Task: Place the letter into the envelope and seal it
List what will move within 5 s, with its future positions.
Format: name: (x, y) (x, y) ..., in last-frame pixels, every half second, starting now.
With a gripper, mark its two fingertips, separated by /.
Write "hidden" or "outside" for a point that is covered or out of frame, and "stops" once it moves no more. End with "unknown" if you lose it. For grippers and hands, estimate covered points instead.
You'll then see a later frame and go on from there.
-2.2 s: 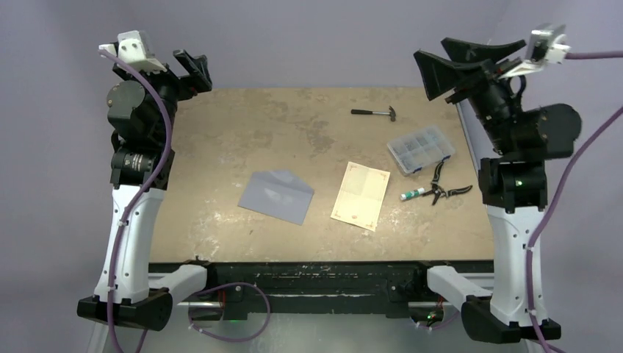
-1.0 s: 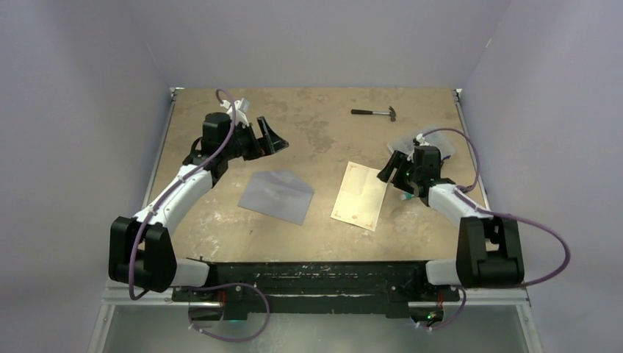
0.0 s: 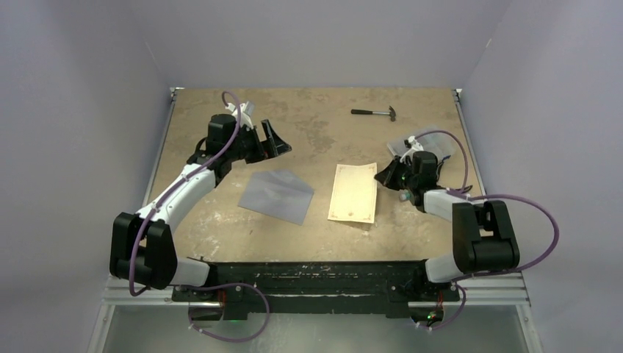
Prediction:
cream paper letter: (353, 193) (365, 151) (362, 124) (365, 122) (368, 127) (366, 130) (364, 136) (362, 142) (364, 128) (365, 122) (355, 120)
robot's left gripper: (271, 153)/(290, 148) (282, 145)/(300, 142) (316, 130)/(329, 131) (342, 127)/(346, 127) (339, 129)/(339, 131) (344, 125)/(347, 128) (345, 125)/(345, 125) (346, 125)/(347, 126) (345, 119)/(347, 131) (346, 127)/(345, 127) (343, 109)/(343, 109)
robot's right gripper: (376, 175)/(376, 175) (384, 125)/(384, 125) (386, 97)/(386, 97) (387, 92)/(387, 92) (389, 96)/(389, 96) (387, 96)/(387, 96) (382, 101)/(383, 101) (370, 114)/(377, 104) (383, 100)/(383, 100) (389, 89)/(389, 89) (375, 147)/(380, 121)

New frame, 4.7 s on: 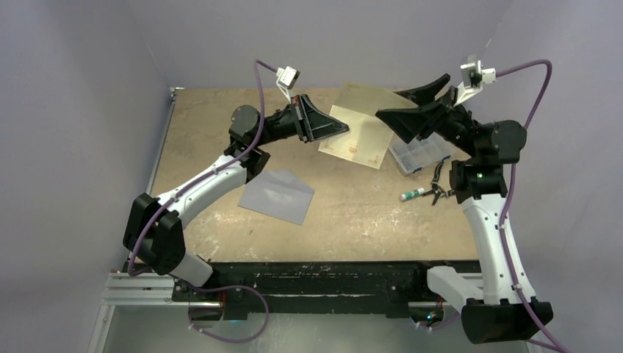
cream paper letter: (365, 124) (348, 117) (348, 117) (350, 99) (353, 95) (370, 73) (347, 97) (344, 105) stops
robot's left gripper: (347, 125)/(347, 125) (342, 108)/(342, 108) (342, 107)/(342, 107) (338, 88)/(338, 87) (338, 86)/(337, 86) (277, 82)/(286, 77) (305, 89)/(314, 89) (335, 103)/(341, 103) (339, 103)/(340, 103) (340, 107)/(340, 107) (340, 102)/(341, 102)
robot's right gripper: (379, 110)/(385, 95) (375, 141)/(383, 117) (383, 108)/(391, 105) (381, 101)/(377, 99) (377, 98)/(377, 98) (392, 75)/(392, 75) (362, 94)/(362, 94) (352, 105)/(352, 105) stops

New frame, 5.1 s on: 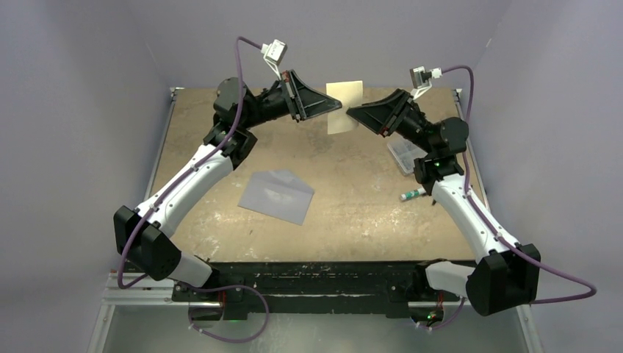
cream paper letter: (345, 107) (346, 112) (349, 118) (329, 153) (321, 154) (320, 158) (319, 176) (320, 181) (315, 194) stops
grey envelope: (277, 196) (277, 196) (277, 196) (277, 196) (278, 196) (295, 192) (296, 194) (299, 195) (299, 198) (304, 196) (311, 194)
robot's left gripper: (340, 102)/(341, 102) (340, 106)/(340, 106) (302, 122)/(320, 117) (240, 208)/(260, 197) (249, 205)/(265, 196) (275, 181)/(285, 177) (270, 193)/(285, 187) (274, 201)/(289, 195) (276, 201)/(291, 196) stops
robot's right gripper: (349, 109)/(349, 107) (349, 110)/(349, 110) (352, 114)/(352, 114) (330, 151)/(330, 151) (322, 152)/(322, 152) (322, 155)/(322, 155) (318, 174)/(318, 174) (322, 176)/(322, 176) (318, 192)/(318, 192) (310, 195)/(310, 195) (308, 183)/(322, 188)

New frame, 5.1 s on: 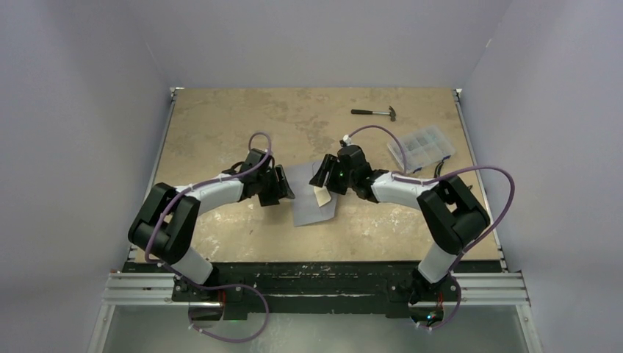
cream paper letter: (317, 194) (317, 195) (315, 195) (315, 196) (314, 197) (312, 200) (311, 202) stops
robot's left gripper: (279, 201)/(292, 196) (287, 201)/(298, 195) (293, 200)/(302, 195) (291, 201)/(301, 196) (288, 207)/(298, 201) (295, 216)/(302, 212) (298, 217)/(303, 214) (277, 213)/(295, 205) (284, 215)/(297, 208) (289, 221)/(300, 212) (295, 222)/(303, 213)
robot's right gripper: (311, 182)/(324, 187) (319, 188)/(323, 189) (314, 191)/(317, 192) (315, 186)/(330, 189) (317, 198)/(327, 199) (311, 203)/(320, 205) (311, 211)/(319, 213) (314, 201)/(322, 202) (309, 189)/(318, 190) (314, 201)/(323, 201) (312, 204)/(321, 205)

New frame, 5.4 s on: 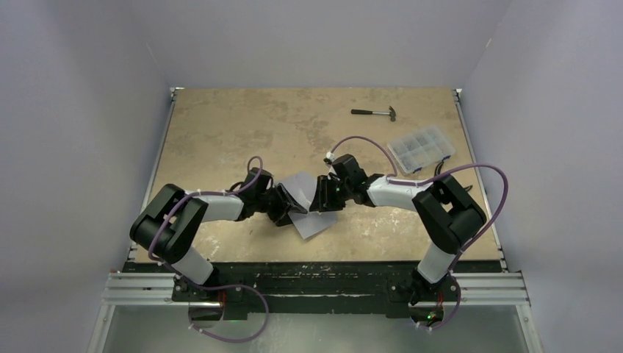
robot's left gripper: (298, 221)/(305, 213) (297, 221)/(301, 217) (298, 221)/(301, 218) (300, 221)/(302, 219) (287, 216)/(304, 203) (282, 219)/(292, 211) (292, 219)/(298, 214) (294, 220)/(299, 216) (295, 220)/(299, 216) (296, 220)/(301, 216) (300, 222)/(304, 218)
robot's right gripper: (310, 209)/(319, 210) (311, 203)/(320, 203) (310, 207)/(318, 207) (310, 208)/(318, 209) (311, 189)/(320, 188) (310, 198)/(318, 198) (311, 206)/(319, 206) (312, 204)/(321, 204) (312, 196)/(321, 195) (312, 201)/(321, 200) (310, 203)/(319, 201)

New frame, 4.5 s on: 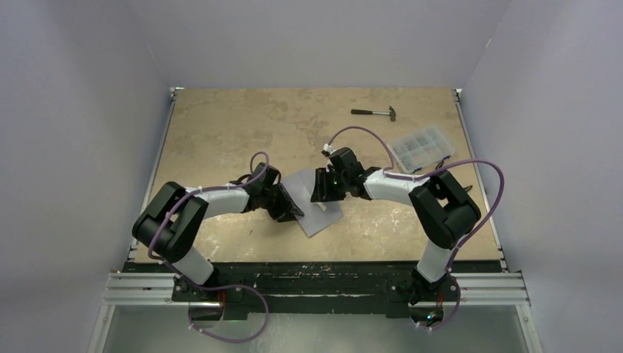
green and white glue stick: hidden hidden hidden hidden (413, 194) (413, 194) (413, 195) (410, 187) (394, 164) (369, 140) (358, 129)
robot's left gripper: (296, 220)/(301, 216) (300, 222)/(304, 218) (303, 222)/(308, 217) (287, 216)/(306, 202) (261, 208)/(283, 198) (261, 200)/(282, 192) (270, 203)/(289, 195) (289, 187)/(304, 182) (290, 167)/(310, 161) (337, 136)/(348, 135) (357, 145)/(362, 145)
robot's right gripper: (312, 201)/(322, 200) (310, 202)/(319, 201) (309, 206)/(319, 205) (316, 198)/(326, 199) (357, 146)/(370, 151) (404, 179)/(416, 189) (406, 189)/(417, 197) (409, 194)/(410, 194) (384, 141)/(385, 142) (357, 132)/(358, 132) (353, 132)/(354, 132)

